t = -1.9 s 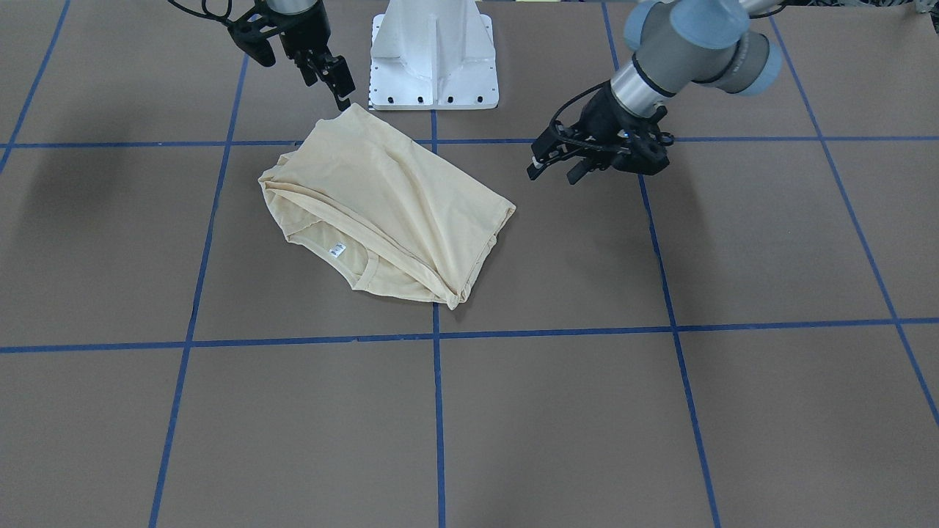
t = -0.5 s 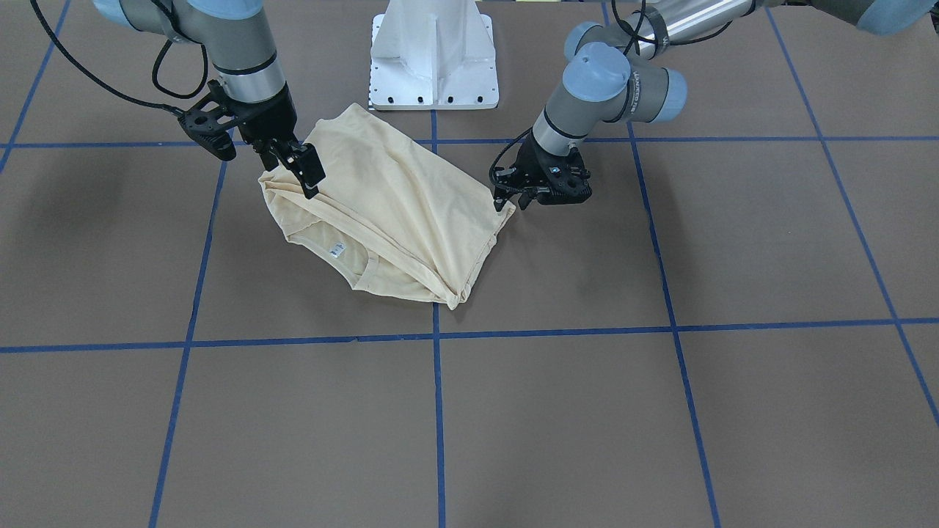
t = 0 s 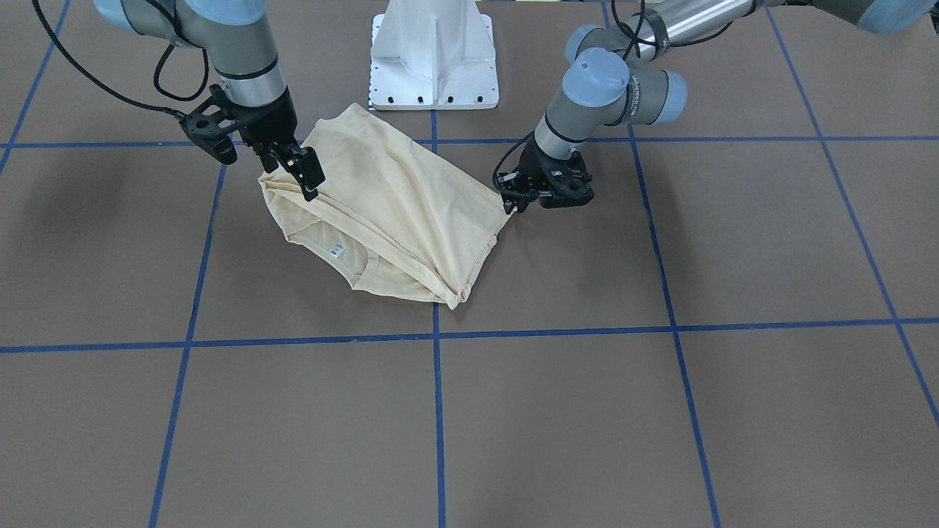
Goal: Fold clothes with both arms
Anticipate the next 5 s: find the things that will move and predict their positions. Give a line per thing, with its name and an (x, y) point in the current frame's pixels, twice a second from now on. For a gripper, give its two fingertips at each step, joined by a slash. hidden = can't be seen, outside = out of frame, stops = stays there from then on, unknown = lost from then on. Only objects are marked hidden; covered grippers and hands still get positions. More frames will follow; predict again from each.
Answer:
cream T-shirt: (389, 210) (408, 219) (426, 231) (439, 249) (451, 267) (456, 274) stops
robot's left gripper: (519, 210)/(502, 212) (520, 220)/(520, 220) (545, 281)/(545, 281) (537, 361)/(537, 361) (559, 351)/(537, 351) (601, 301)/(569, 300) (607, 293)/(574, 292) stops
robot's right gripper: (312, 199)/(275, 173) (312, 200)/(275, 174) (312, 200)/(275, 175) (340, 208)/(302, 183) (388, 206)/(346, 189) (423, 175)/(379, 177) (416, 168)/(394, 173) (409, 176)/(392, 180) stops

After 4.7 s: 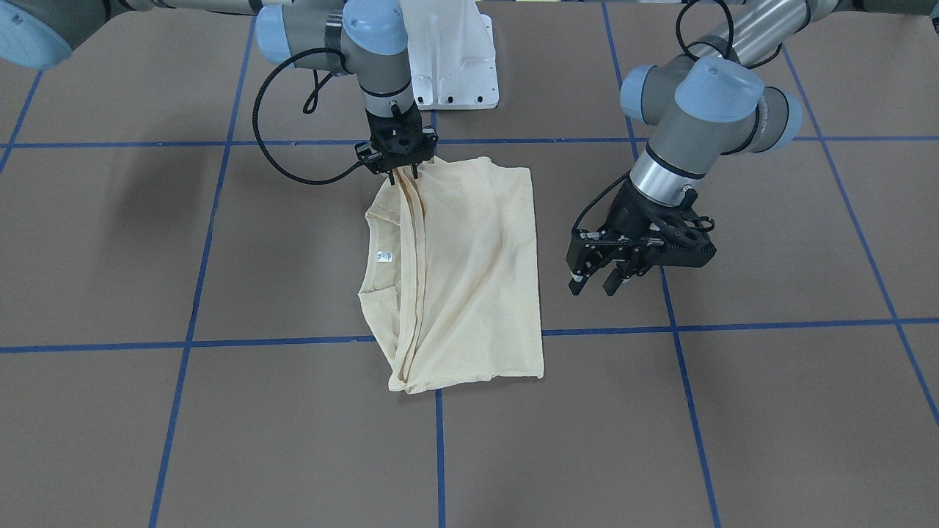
robot's right gripper: (414, 177)/(393, 183) (406, 180)/(397, 183) (394, 180)/(394, 180) (410, 167)/(409, 167) (408, 178)/(399, 179) (415, 176)/(385, 170) (416, 173)/(394, 166) (414, 174)/(396, 168) (404, 177)/(404, 177) stops

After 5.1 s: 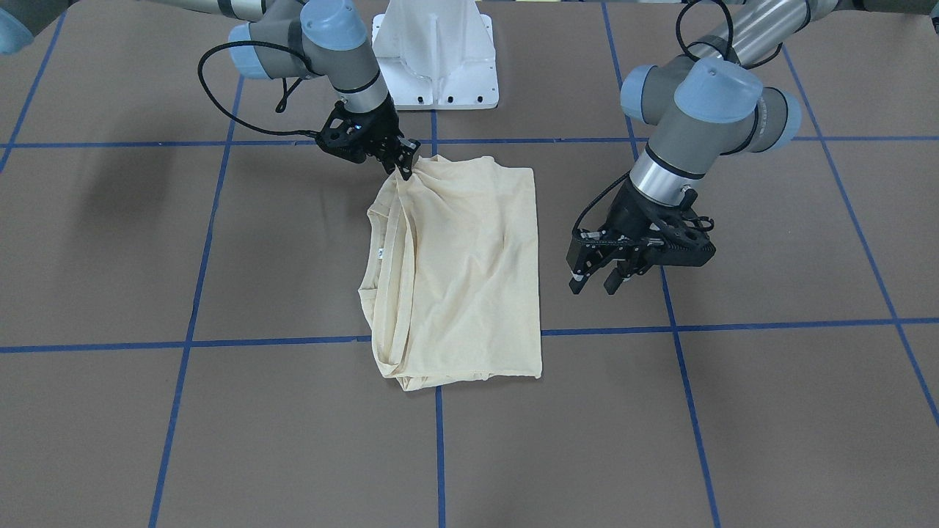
cream T-shirt: (455, 273) (455, 273) (455, 273) (455, 273) (455, 273) (452, 269) (446, 263) (441, 256) stops
robot's left gripper: (606, 292)/(573, 292) (606, 293)/(573, 292) (606, 292)/(573, 291) (605, 292)/(573, 291) (605, 291)/(573, 290) (593, 280)/(563, 282) (541, 190)/(510, 192) (516, 147)/(492, 153) (506, 152)/(486, 158) (505, 155)/(488, 160) (496, 156)/(495, 157)
robot's right gripper: (406, 178)/(396, 174) (412, 179)/(390, 171) (409, 179)/(391, 172) (407, 178)/(394, 173) (400, 176)/(400, 176) (385, 171)/(384, 171) (374, 158)/(373, 158) stops

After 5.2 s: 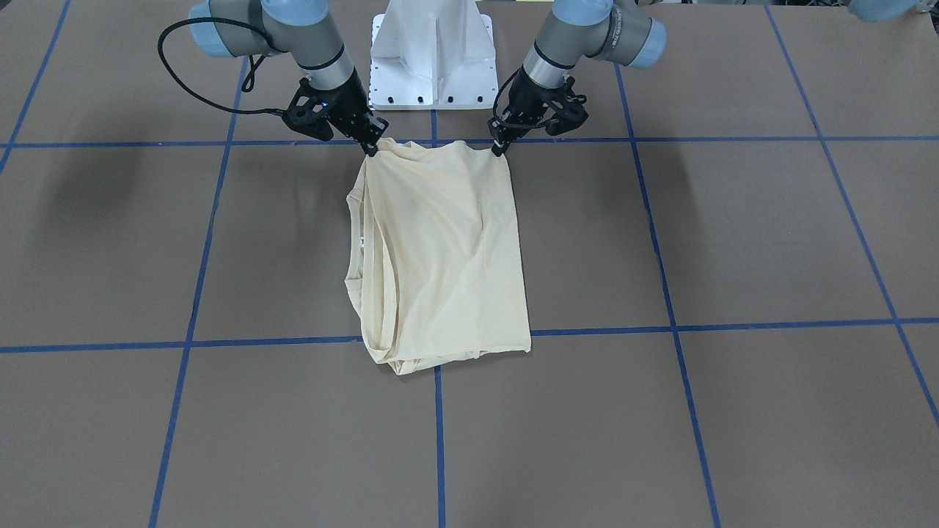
cream T-shirt: (439, 254) (441, 262) (443, 270) (445, 276) stops
robot's left gripper: (492, 150)/(492, 150) (488, 108)/(487, 109) (516, 177)/(515, 177) (525, 254)/(525, 255) (543, 315)/(540, 317) (595, 333)/(565, 346) (666, 301)/(617, 296) (854, 283)/(789, 264) outside outside outside
robot's right gripper: (374, 154)/(373, 154) (374, 128)/(373, 128) (379, 187)/(378, 186) (382, 270)/(382, 270) (391, 338)/(383, 326) (349, 398)/(315, 360) (206, 390)/(161, 366) outside outside outside outside

